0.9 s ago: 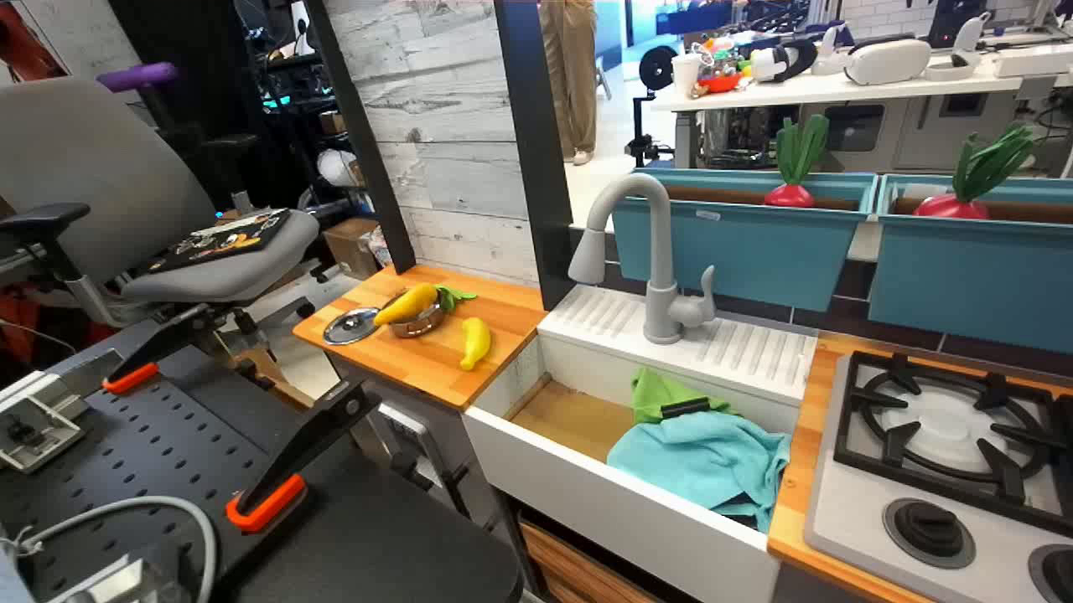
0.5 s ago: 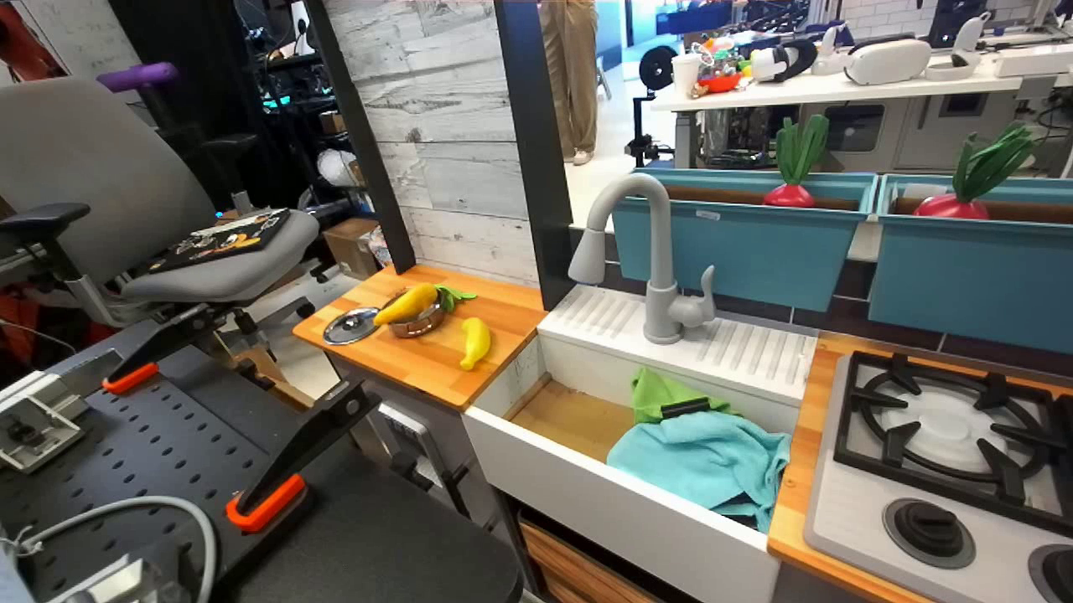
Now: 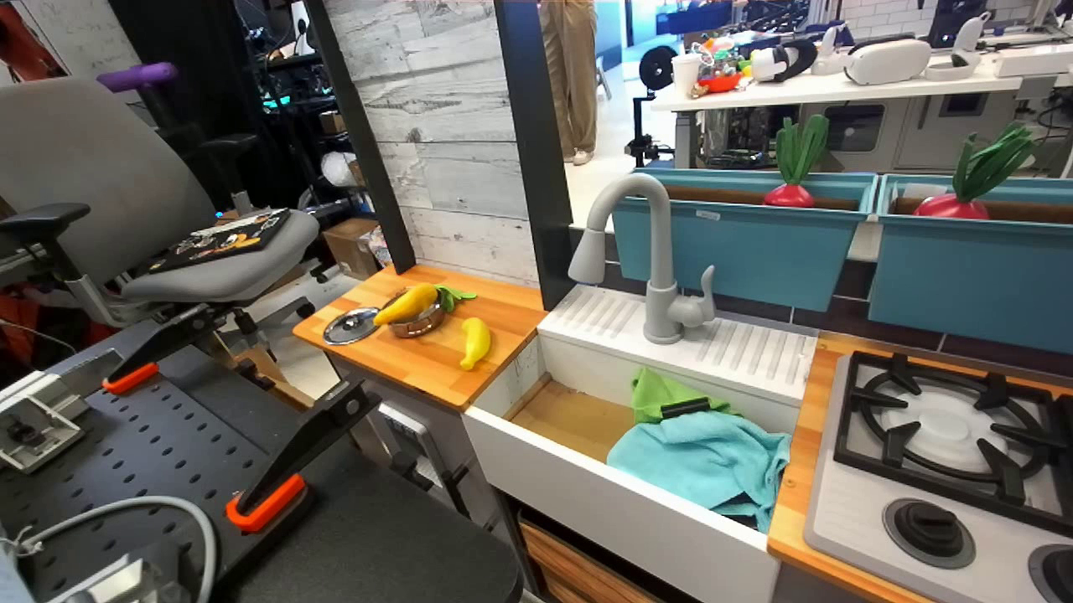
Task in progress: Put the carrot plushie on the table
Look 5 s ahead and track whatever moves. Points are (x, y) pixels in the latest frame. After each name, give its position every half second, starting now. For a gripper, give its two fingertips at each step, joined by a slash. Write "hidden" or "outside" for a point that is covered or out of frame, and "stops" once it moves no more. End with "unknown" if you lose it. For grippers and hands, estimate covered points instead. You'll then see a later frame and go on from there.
gripper: outside outside outside outside outside (347, 48)/(301, 72) (430, 233)/(381, 220) (423, 293)/(377, 276) (425, 298)/(379, 281) (423, 296)/(378, 278) (419, 306)/(377, 289)

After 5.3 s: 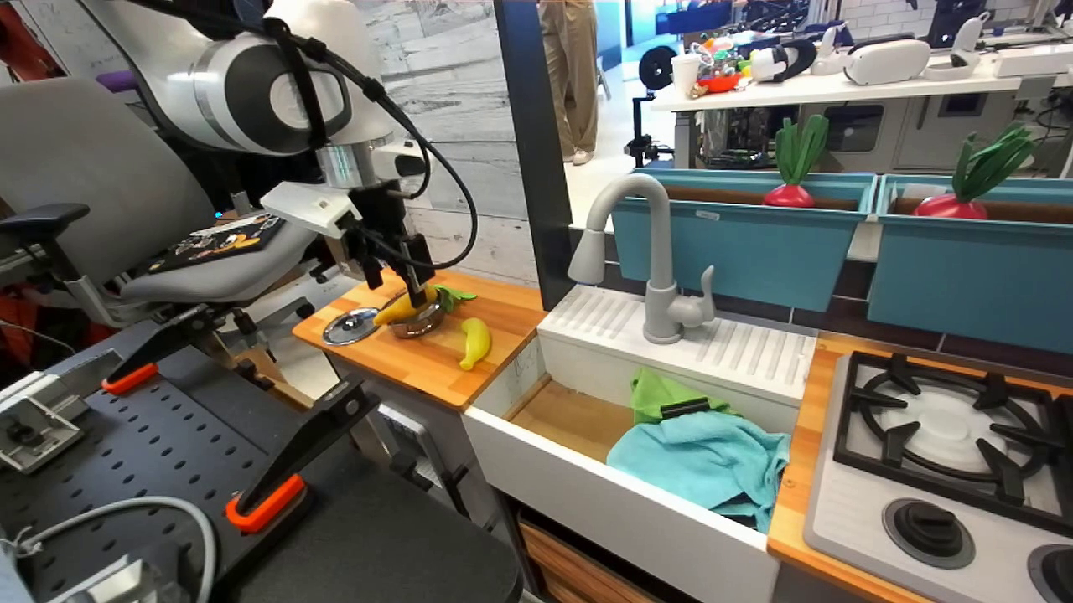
orange carrot plushie with green leaves: (418, 303) (418, 303) (412, 300) (403, 291) (433, 261) (492, 264) (508, 286) (495, 290) stops
gripper: (419, 303)/(379, 287) (418, 307)/(389, 295) (408, 300)/(406, 299) (397, 288)/(397, 288) (426, 261)/(426, 261) (487, 264)/(487, 264) (501, 284)/(501, 284) (488, 287)/(488, 287) (482, 284)/(482, 284) (484, 300)/(482, 288) (475, 303)/(467, 271)

